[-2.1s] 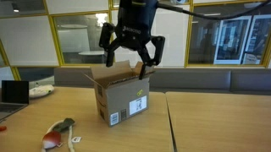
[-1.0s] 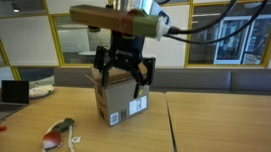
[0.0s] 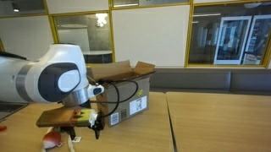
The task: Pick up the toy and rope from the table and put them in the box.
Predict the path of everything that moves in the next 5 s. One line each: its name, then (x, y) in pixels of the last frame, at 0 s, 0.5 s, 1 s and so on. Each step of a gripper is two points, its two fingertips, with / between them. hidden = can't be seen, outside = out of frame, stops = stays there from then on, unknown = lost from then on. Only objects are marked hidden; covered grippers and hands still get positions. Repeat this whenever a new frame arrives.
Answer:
red radish plush toy with green leaves: (57, 134) (57, 134) (57, 134) (57, 134) (57, 134) (57, 134) (57, 134) (57, 133) (58, 126) (60, 106) (62, 82)
gripper: (98, 137)/(75, 138) (83, 146)/(62, 149) (79, 143)/(59, 146) (68, 143)/(47, 147) (58, 140)/(38, 144) (56, 141)/(36, 144) (58, 140)/(39, 143) (55, 141)/(47, 142) (55, 136)/(51, 136) (58, 111)/(55, 112) (57, 84)/(54, 85)

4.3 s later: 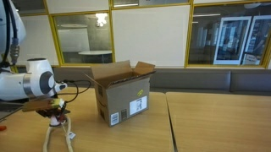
red radish plush toy with green leaves: (59, 114) (61, 90) (63, 66) (85, 54) (116, 63) (123, 72) (126, 77) hidden hidden hidden hidden
gripper: (57, 120)/(54, 121) (56, 93)/(53, 94) (63, 68)/(60, 69) (87, 58)/(84, 59) (116, 66)/(114, 67) (128, 78)/(126, 78) (125, 80)/(117, 80) (127, 76)/(116, 76) (116, 65)/(105, 68) (89, 66)/(76, 69) (57, 88)/(40, 89)

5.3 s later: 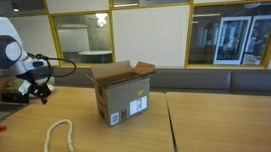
gripper: (45, 102)/(24, 102) (50, 119)/(27, 121) (59, 130)/(37, 133) (65, 136)/(44, 141) (71, 137)/(51, 141) (74, 138)/(55, 144) (79, 139)/(61, 144) (78, 139)/(67, 142) (74, 140)/(72, 140) (75, 139)/(72, 140) (76, 130)/(74, 131)

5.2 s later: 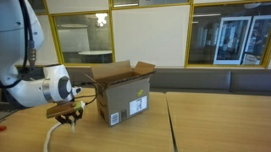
white rope: (58, 130) (62, 124) (67, 111) (78, 92) (89, 81) (95, 77) (95, 81) (98, 82) (99, 82) (96, 83) (92, 83)
open cardboard box: (122, 93) (122, 93) (122, 93) (122, 93) (122, 93) (122, 93) (122, 93) (123, 94) (122, 93) (117, 92) (114, 91)
gripper: (75, 125)/(73, 126) (67, 103)/(65, 103) (62, 79)/(60, 80) (73, 60)/(71, 60) (109, 46)/(107, 46) (128, 56)/(126, 57) (130, 82)/(128, 82) (132, 88)/(131, 88) (130, 88)/(128, 88) (125, 86)/(124, 86) (122, 85)/(120, 85)

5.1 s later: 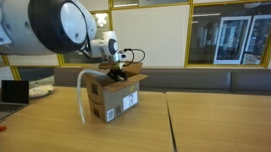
white rope: (91, 84) (87, 88) (84, 93) stops
gripper: (120, 85)/(118, 85) (117, 87)/(109, 88) (117, 86)/(105, 86) (113, 72)/(102, 74) (102, 56)/(90, 57) (84, 57)/(71, 57) (71, 69)/(58, 67) (75, 76)/(62, 73) (80, 83)/(68, 79) (81, 87)/(71, 83) (78, 86)/(74, 85)

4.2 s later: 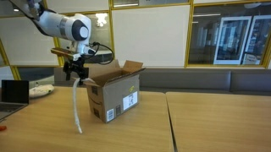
white rope: (84, 94) (84, 93) (83, 93) (83, 89) (82, 79) (87, 71) (99, 72) (108, 80) (111, 85) hidden hidden
gripper: (81, 85)/(69, 81) (80, 87)/(72, 84) (77, 85)/(75, 85) (76, 81)/(74, 80) (74, 67)/(72, 66) (83, 54)/(82, 54) (106, 64)/(105, 63) (121, 80)/(120, 80) (122, 80)/(120, 80) (120, 79)/(112, 78) (114, 62)/(103, 61)

